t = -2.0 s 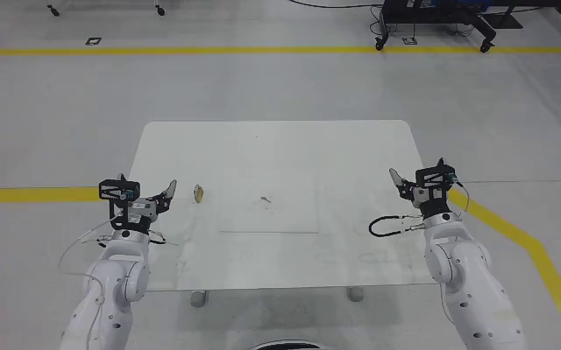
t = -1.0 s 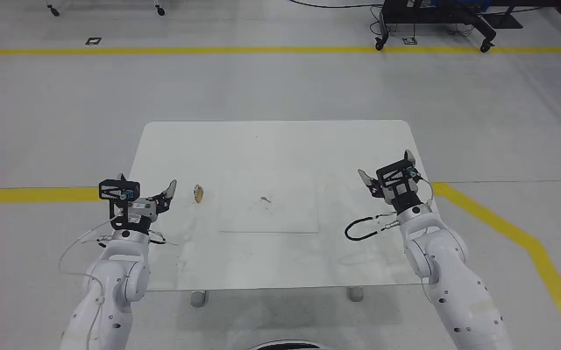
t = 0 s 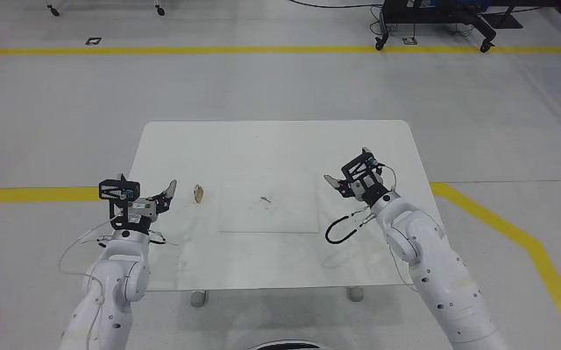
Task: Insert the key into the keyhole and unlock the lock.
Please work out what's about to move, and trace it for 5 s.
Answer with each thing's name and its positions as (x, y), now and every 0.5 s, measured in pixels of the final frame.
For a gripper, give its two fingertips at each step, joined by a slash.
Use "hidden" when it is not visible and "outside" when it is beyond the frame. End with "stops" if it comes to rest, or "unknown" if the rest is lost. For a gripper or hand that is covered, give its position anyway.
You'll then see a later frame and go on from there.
small silver key: (266, 199) (266, 199) hidden hidden hidden (271, 174) (273, 172) stops
robot's left gripper: (122, 177)/(180, 183) (122, 177)/(180, 183) (122, 177)/(180, 183) (122, 177)/(180, 183) (122, 177)/(180, 183) (122, 177)/(180, 183) (157, 174)/(204, 185) (196, 175)/(223, 186) (207, 180)/(232, 192) (229, 184)/(242, 190) (229, 184)/(242, 190)
robot's right gripper: (322, 179)/(364, 150) (271, 218)/(290, 174) (261, 223)/(272, 184) (259, 206)/(263, 192) (258, 191)/(258, 191) (272, 175)/(272, 175) (270, 170)/(271, 170) (277, 163)/(277, 163) stops

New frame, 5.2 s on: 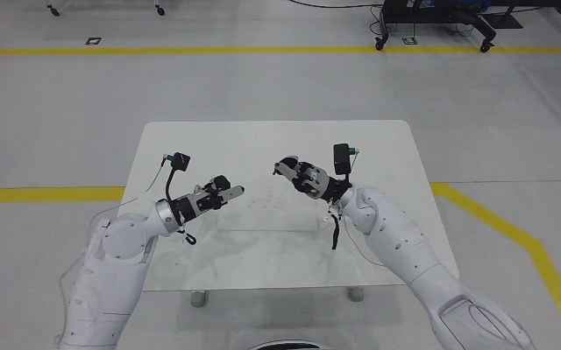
small silver key: (275, 171) (274, 172) (272, 171) (270, 169) (268, 169) (267, 170) (264, 171) (264, 169) (261, 167) (255, 167) (255, 178)
robot's left gripper: (229, 184)/(242, 190) (256, 192)/(269, 194) (252, 177)/(258, 180) (263, 174)/(268, 175) (264, 172)/(268, 173) (266, 172)/(266, 173) (258, 164)/(258, 164) (254, 168)/(261, 169) (264, 168)/(265, 169) (259, 165)/(259, 165) (252, 180)/(253, 180)
robot's right gripper: (276, 164)/(276, 164) (276, 164)/(276, 164) (275, 163)/(275, 163) (273, 159)/(273, 159) (269, 163)/(269, 163) (268, 164)/(268, 163) (264, 168)/(264, 168) (268, 164)/(268, 164) (267, 165)/(267, 165) (264, 171)/(264, 167) (264, 182)/(263, 179)

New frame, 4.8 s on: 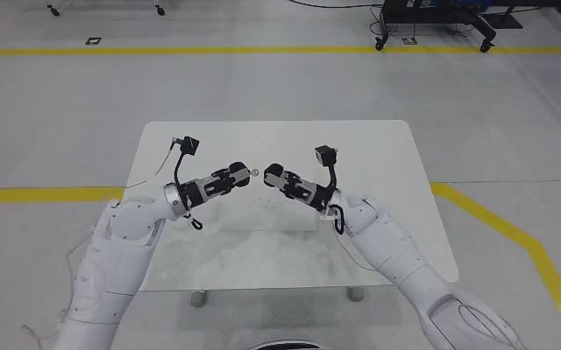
small silver key: (252, 173) (258, 183) (261, 184) (267, 177) (273, 171) stops
brass padlock: hidden hidden hidden hidden (198, 193) (198, 193) (198, 193) (198, 193) (201, 188) (204, 178) (215, 173)
robot's left gripper: (250, 171)/(250, 171) (257, 183)/(258, 183) (260, 183)/(260, 183) (239, 171)/(248, 173) (175, 196)/(207, 207) (164, 187)/(208, 199) (188, 190)/(206, 195) (194, 189)/(205, 191) (199, 189)/(200, 190) (199, 177)/(200, 177) (217, 165)/(218, 165)
robot's right gripper: (266, 177)/(265, 171) (264, 183)/(262, 180) (259, 186)/(259, 185) (265, 179)/(265, 179) (273, 172)/(273, 172) stops

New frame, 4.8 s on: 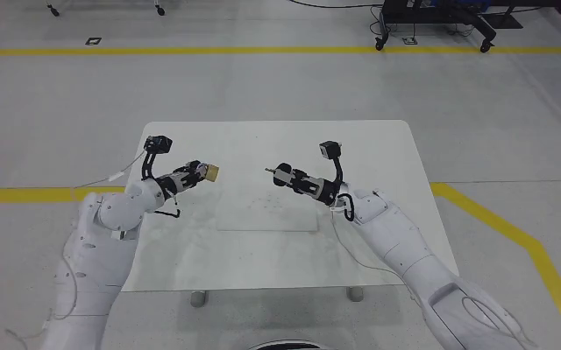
small silver key: (273, 171) (278, 164) (273, 160) (257, 163) (253, 165) (267, 156) (276, 145) (276, 143) (272, 142) (256, 149) (252, 150)
brass padlock: (209, 172) (225, 175) (240, 179) (246, 180) (244, 178) (236, 180) (229, 159) (230, 143) (233, 131) (238, 132) (243, 134)
robot's left gripper: (206, 169)/(207, 169) (222, 165)/(223, 165) (239, 175)/(239, 175) (245, 177)/(246, 177) (244, 172)/(244, 172) (242, 176)/(242, 176) (235, 152)/(235, 152) (241, 127)/(241, 127) (231, 119)/(231, 118) (238, 122)/(238, 122) (242, 125)/(242, 124)
robot's right gripper: (273, 172)/(273, 172) (273, 172)/(273, 172) (274, 158)/(274, 158) (257, 163)/(257, 163) (254, 166)/(254, 166) (271, 153)/(271, 153) (278, 147)/(278, 147) (275, 143)/(275, 143) (274, 140)/(274, 140) (256, 149)/(256, 149) (254, 151)/(254, 151)

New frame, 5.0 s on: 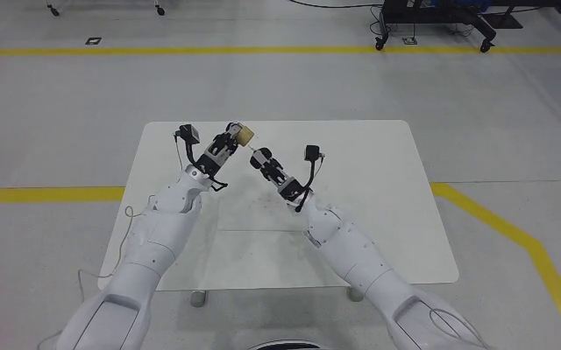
small silver key: (252, 150) (256, 148) (257, 147) (257, 148) (257, 148) (257, 148) (257, 149) (262, 147) (267, 146) (273, 144) (282, 161)
brass padlock: (243, 134) (245, 135) (245, 136) (245, 136) (246, 136) (247, 137) (248, 137) (250, 140) (252, 144) (255, 148) (258, 157)
robot's left gripper: (242, 125)/(242, 124) (245, 127)/(245, 126) (246, 126)/(246, 126) (246, 126)/(246, 126) (248, 127)/(247, 127) (247, 127)/(247, 127) (250, 129)/(250, 129) (245, 127)/(245, 127) (250, 135)/(250, 135) (259, 141)/(259, 141) (259, 149)/(259, 149)
robot's right gripper: (254, 151)/(254, 151) (255, 150)/(255, 150) (258, 148)/(258, 148) (257, 148)/(257, 148) (256, 149)/(256, 149) (256, 149)/(256, 149) (256, 149)/(256, 149) (258, 149)/(258, 149) (269, 145)/(269, 145) (273, 144)/(273, 144) (283, 161)/(283, 161)

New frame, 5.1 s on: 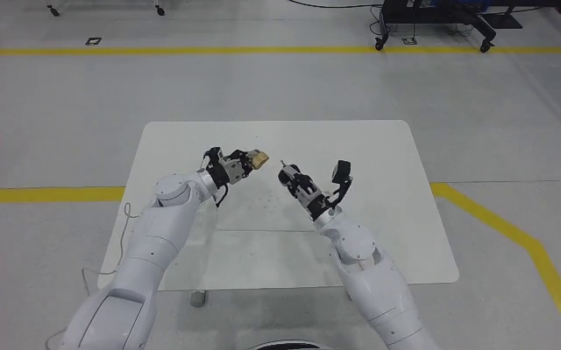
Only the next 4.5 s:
small silver key: (284, 165) (277, 171) (272, 176) (271, 178) (269, 179) (269, 177) (267, 176) (266, 173) (266, 169) (270, 167)
robot's left gripper: (262, 153)/(262, 153) (267, 159)/(267, 159) (267, 160)/(267, 159) (268, 161)/(268, 160) (269, 162)/(269, 162) (262, 155)/(262, 154) (262, 150)/(262, 150) (260, 146)/(259, 146) (263, 149)/(263, 149) (264, 150)/(263, 149)
robot's right gripper: (283, 166)/(283, 166) (270, 177)/(270, 177) (270, 177)/(270, 177) (269, 178)/(269, 178) (268, 178)/(268, 178) (269, 175)/(269, 175) (270, 171)/(270, 172) (270, 170)/(270, 170) (267, 167)/(267, 167) (271, 166)/(271, 166)

